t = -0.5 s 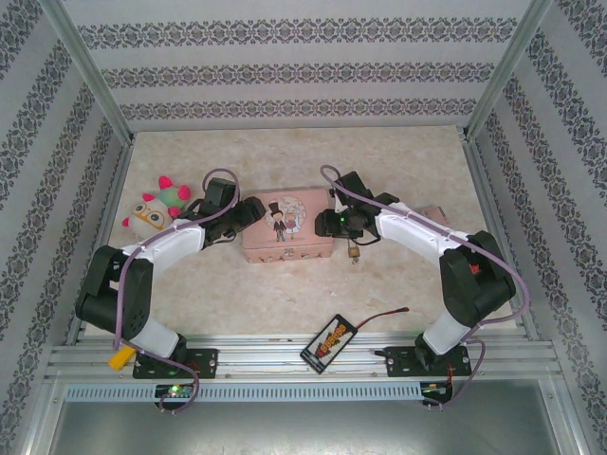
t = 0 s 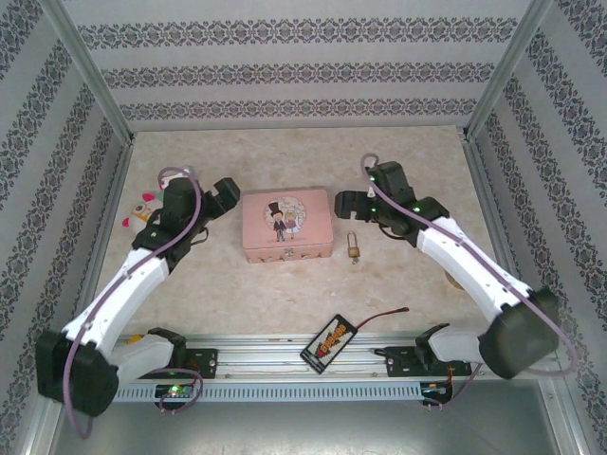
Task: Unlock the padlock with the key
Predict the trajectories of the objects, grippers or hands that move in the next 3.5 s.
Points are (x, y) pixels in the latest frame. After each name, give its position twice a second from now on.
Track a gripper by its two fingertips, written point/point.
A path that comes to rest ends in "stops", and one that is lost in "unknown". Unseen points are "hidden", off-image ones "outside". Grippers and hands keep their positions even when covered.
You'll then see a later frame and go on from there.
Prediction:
robot's left gripper: (204, 203)/(232, 187) (163, 229)/(196, 216) (158, 231)/(195, 225) (164, 227)/(199, 223) (174, 219)/(207, 218) (188, 205)/(218, 209) stops
robot's right gripper: (341, 203)/(375, 206) (383, 205)/(420, 208) (405, 210)/(441, 218) (413, 206)/(449, 214) (416, 209)/(452, 216) (408, 210)/(442, 216) (398, 212)/(430, 215) (387, 205)/(418, 202)

